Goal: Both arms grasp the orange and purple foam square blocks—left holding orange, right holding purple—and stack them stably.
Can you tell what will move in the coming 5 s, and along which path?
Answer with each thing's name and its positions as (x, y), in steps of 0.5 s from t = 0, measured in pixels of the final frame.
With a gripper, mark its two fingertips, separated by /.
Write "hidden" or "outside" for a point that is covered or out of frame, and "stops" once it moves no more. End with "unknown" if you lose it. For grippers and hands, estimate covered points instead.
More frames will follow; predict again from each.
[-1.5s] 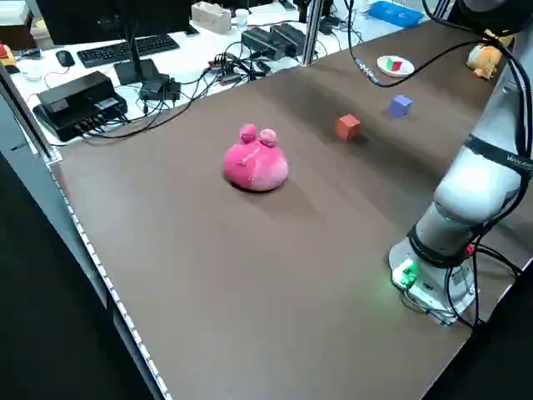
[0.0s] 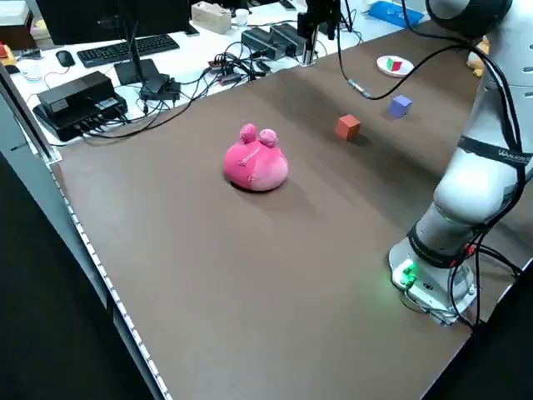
left gripper: (310, 50)/(331, 39) (313, 56)/(336, 43) (317, 62)/(341, 46) (328, 63)/(350, 59) (336, 75)/(357, 78) (342, 97)/(363, 103) (344, 110)/(365, 118) (344, 115)/(365, 124) stops
right gripper: outside outside outside (433, 38)/(450, 46) (426, 49)/(444, 57) (414, 69)/(432, 78) (405, 84)/(424, 94) (400, 91)/(418, 101) (397, 94)/(413, 106) (394, 96)/(408, 110) (394, 97)/(408, 110)

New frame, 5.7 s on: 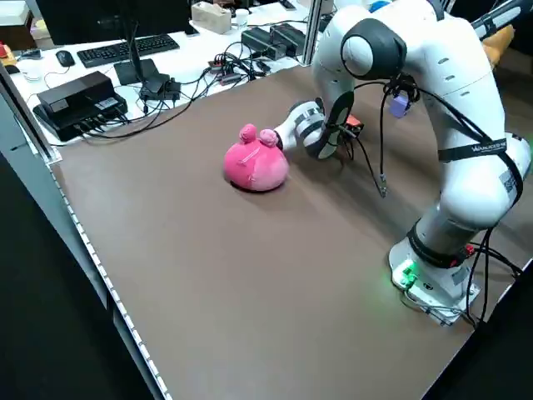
orange foam block: (348, 127) (348, 127) (349, 127) (350, 127) (353, 124) (367, 114) (381, 102) (384, 103) (384, 106) stops
purple foam block: (401, 106) (400, 106) (400, 106) (399, 105) (397, 101) (399, 93) (400, 84) (401, 83) (401, 83) (400, 84) (397, 88)
left gripper: (343, 118)/(364, 127) (343, 120)/(362, 128) (342, 122)/(359, 130) (342, 123)/(358, 131) (346, 120)/(362, 129) (359, 110)/(375, 117) (374, 97)/(389, 105) (376, 99)/(392, 106) (377, 102)/(393, 110) stops
right gripper: (394, 97)/(408, 110) (394, 98)/(407, 110) (394, 99)/(407, 110) (394, 99)/(406, 109) (392, 96)/(405, 105) (393, 88)/(406, 97) (395, 79)/(408, 88) (395, 78)/(408, 87) (395, 78)/(408, 87) (395, 79)/(408, 87) (391, 83)/(404, 92)

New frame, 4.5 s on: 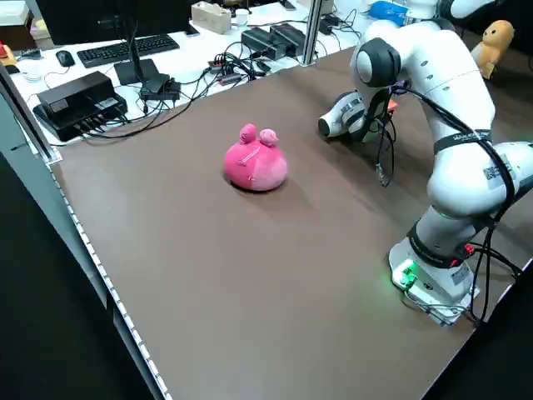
purple foam block: (401, 83) (397, 88) (394, 93) (392, 94) stops
right gripper: (395, 78)/(408, 87) (391, 83)/(405, 91) (388, 88)/(401, 96) (386, 89)/(399, 97) (384, 90)/(398, 98) (384, 90)/(397, 98) (383, 90)/(397, 98) (383, 89)/(398, 99) (382, 88)/(400, 99) (384, 86)/(403, 97) (388, 84)/(408, 95)

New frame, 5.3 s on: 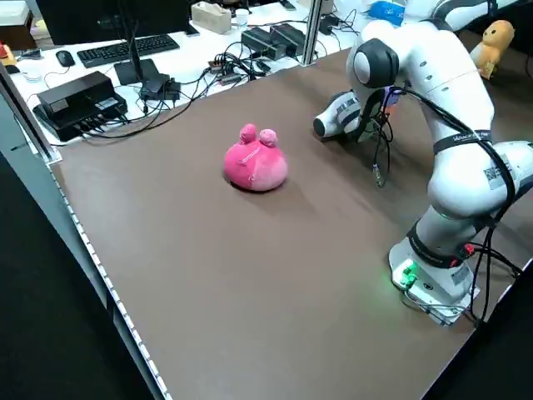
left gripper: (368, 104)/(390, 114) (361, 107)/(383, 117) (354, 102)/(375, 112) (346, 96)/(368, 105) (348, 82)/(369, 90) (350, 85)/(370, 94) (351, 91)/(371, 101) (342, 82)/(362, 82) (332, 73)/(352, 63) (323, 63)/(343, 45) (317, 46)/(338, 32)
right gripper: (391, 82)/(410, 93) (398, 77)/(417, 88) (406, 67)/(425, 77) (414, 56)/(433, 66) (423, 39)/(443, 49) (432, 24)/(452, 34) (441, 8)/(461, 18) outside outside outside outside

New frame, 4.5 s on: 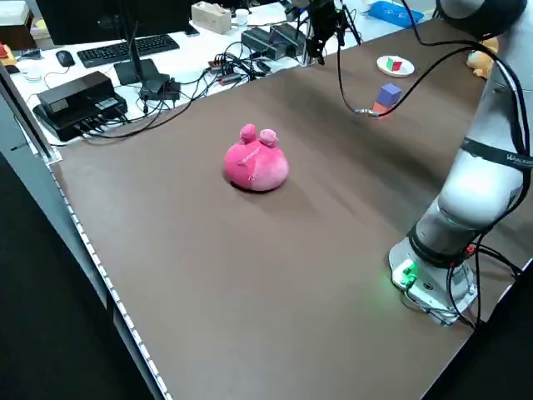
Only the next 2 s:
left gripper: (323, 64)/(343, 46) (317, 47)/(338, 33) (312, 30)/(333, 20) (306, 14)/(329, 9) (300, 19)/(325, 14)

